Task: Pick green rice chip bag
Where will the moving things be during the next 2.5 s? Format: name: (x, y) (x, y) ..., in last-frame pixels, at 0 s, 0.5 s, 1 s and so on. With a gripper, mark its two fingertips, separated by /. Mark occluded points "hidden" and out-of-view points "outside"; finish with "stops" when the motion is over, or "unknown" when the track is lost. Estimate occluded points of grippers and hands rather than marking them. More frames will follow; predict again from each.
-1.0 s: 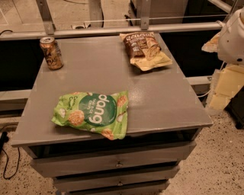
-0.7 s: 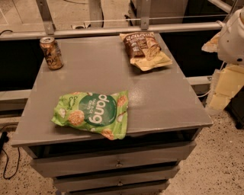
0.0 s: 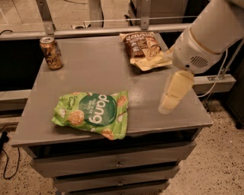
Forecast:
green rice chip bag: (91, 114) (91, 114) (91, 114) (92, 110) (97, 97) (101, 84)
robot gripper: (163, 112)/(160, 60) (121, 117)/(126, 67) (95, 121)/(103, 82) (82, 118)/(90, 90) (87, 102)/(93, 82) (92, 86)/(97, 74)

